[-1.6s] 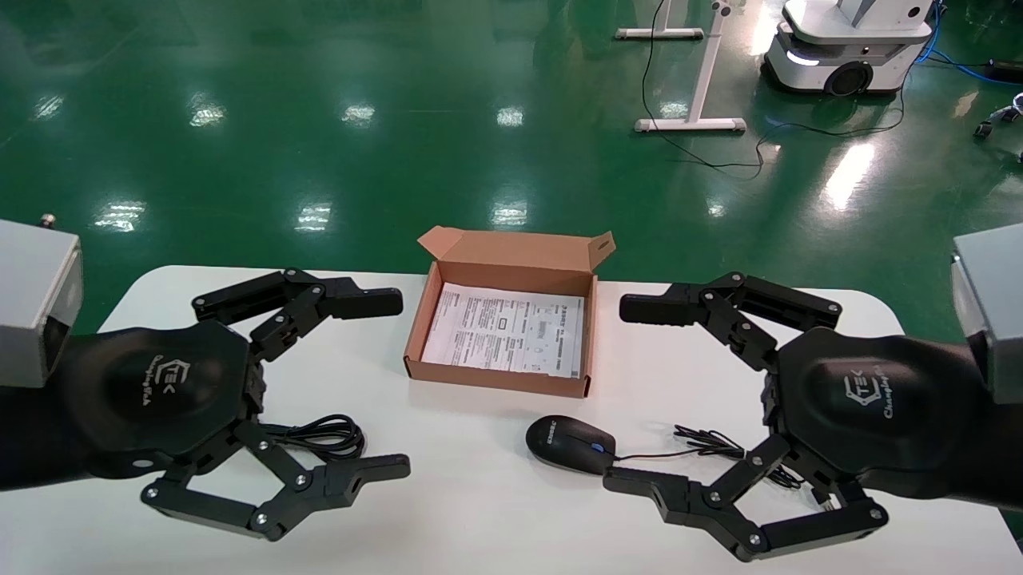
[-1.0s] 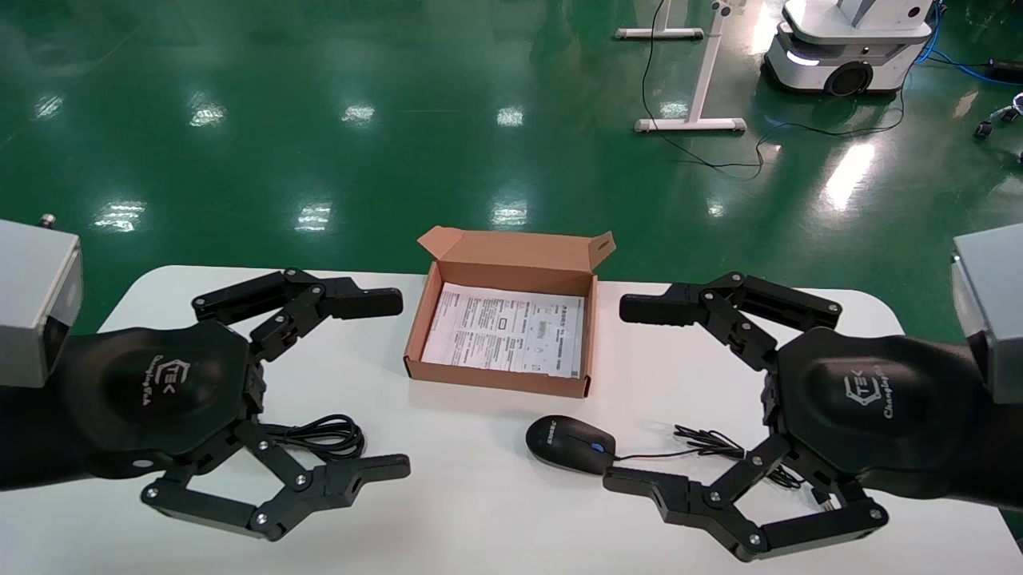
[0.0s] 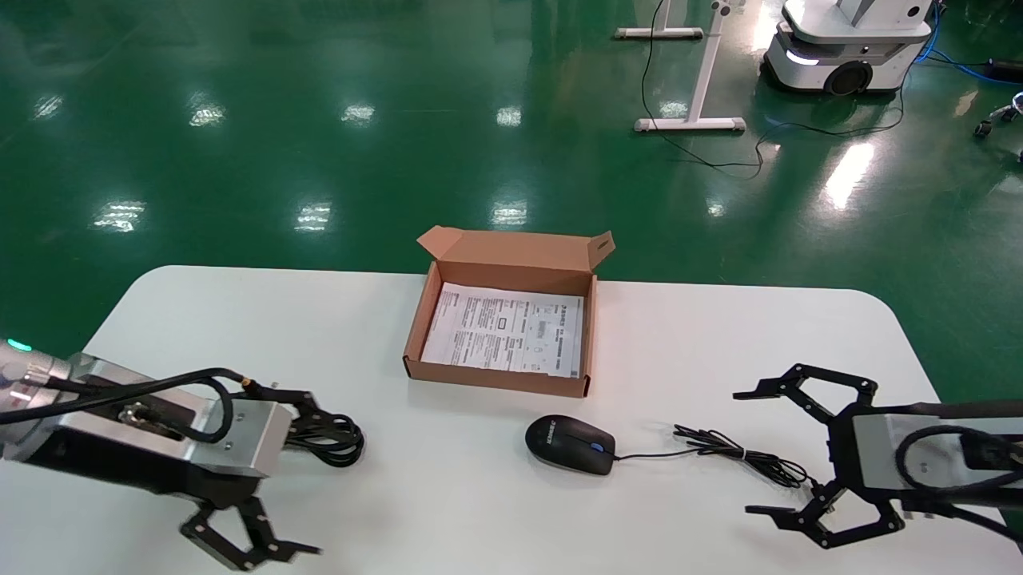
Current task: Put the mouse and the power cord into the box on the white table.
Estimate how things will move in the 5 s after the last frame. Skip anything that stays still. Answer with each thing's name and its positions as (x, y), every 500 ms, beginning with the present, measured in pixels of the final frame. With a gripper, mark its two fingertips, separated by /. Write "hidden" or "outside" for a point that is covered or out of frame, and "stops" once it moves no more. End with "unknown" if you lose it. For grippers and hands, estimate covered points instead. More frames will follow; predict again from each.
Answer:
black wired mouse: (571, 444) (571, 444) (571, 444) (571, 443) (572, 443) (573, 443) (615, 394) (606, 310) (490, 319) (482, 335) (492, 294)
coiled black power cord: (291, 439) (291, 439) (291, 439) (291, 441) (291, 443) (290, 447) (292, 371) (331, 150) (372, 16) (359, 50) (371, 77)
robot's left gripper: (306, 538)/(336, 450) (242, 506)/(277, 434) (241, 486)/(273, 419) (245, 484)/(274, 420) (253, 477)/(275, 430) (263, 464)/(273, 444) (263, 398)/(266, 392) (320, 153)/(319, 146) (345, 36)/(343, 27) (351, 75)/(349, 67) (357, 90)/(356, 83)
robot's right gripper: (755, 490)/(746, 402) (770, 476)/(755, 402) (760, 477)/(747, 406) (757, 477)/(746, 410) (750, 466)/(742, 420) (744, 452)/(741, 434) (726, 364)/(726, 358) (666, 183)/(667, 177) (548, 208)/(548, 203) (516, 203)/(517, 199) (518, 241)/(518, 236)

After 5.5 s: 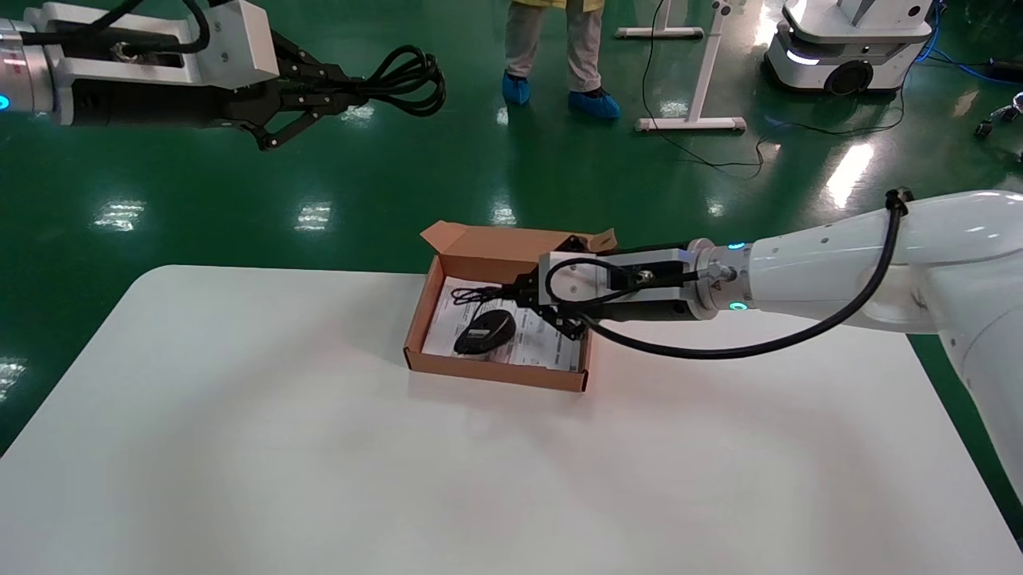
black wired mouse: (484, 331) (483, 321) (482, 311) (482, 305) stops
coiled black power cord: (369, 83) (381, 109) (393, 135) (426, 184) (492, 270) (508, 297) (509, 316) (500, 316) stops
robot's left gripper: (357, 98)/(356, 91) (357, 103)/(356, 95) (365, 124)/(365, 117) (412, 180)/(412, 174) (482, 260)/(483, 254) (501, 292)/(501, 286) (503, 299)/(505, 287) (519, 311)/(515, 275) (506, 317)/(490, 253) (462, 337)/(442, 251) (396, 425)/(391, 303)
robot's right gripper: (522, 288)/(522, 284) (514, 267)/(514, 263) (505, 279)/(505, 274) (539, 244)/(541, 222) (631, 213)/(641, 163) (653, 232)/(668, 168) (647, 233)/(666, 167) (629, 233)/(656, 165) (624, 248)/(656, 174) (628, 306)/(655, 217) (636, 436)/(645, 310)

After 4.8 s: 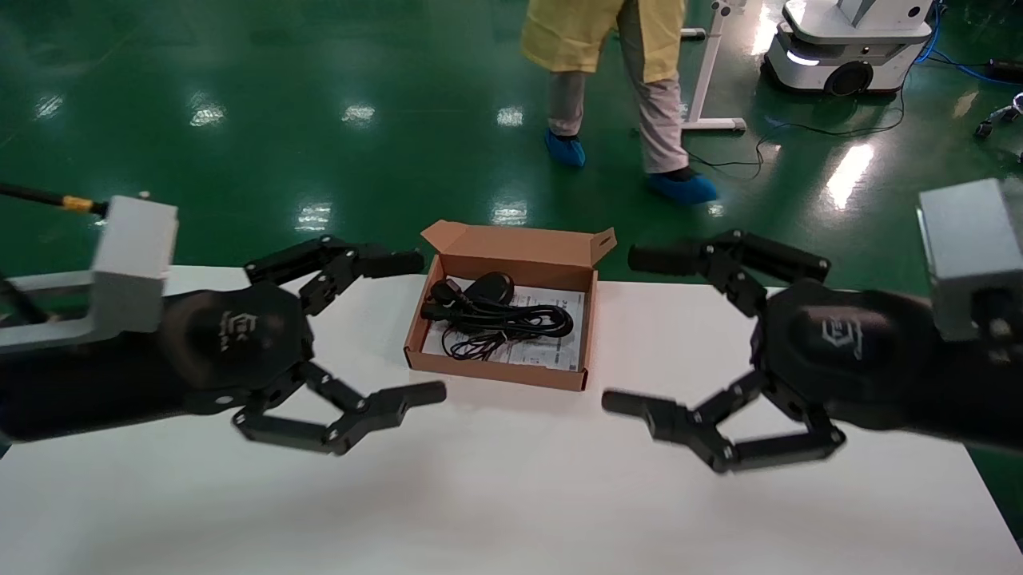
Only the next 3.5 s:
robot's left gripper: (423, 380)/(410, 276) (375, 468)/(378, 331) (379, 459)/(380, 325) (381, 454)/(381, 322) stops
robot's right gripper: (633, 382)/(650, 272) (637, 467)/(643, 332) (638, 460)/(645, 327) stops

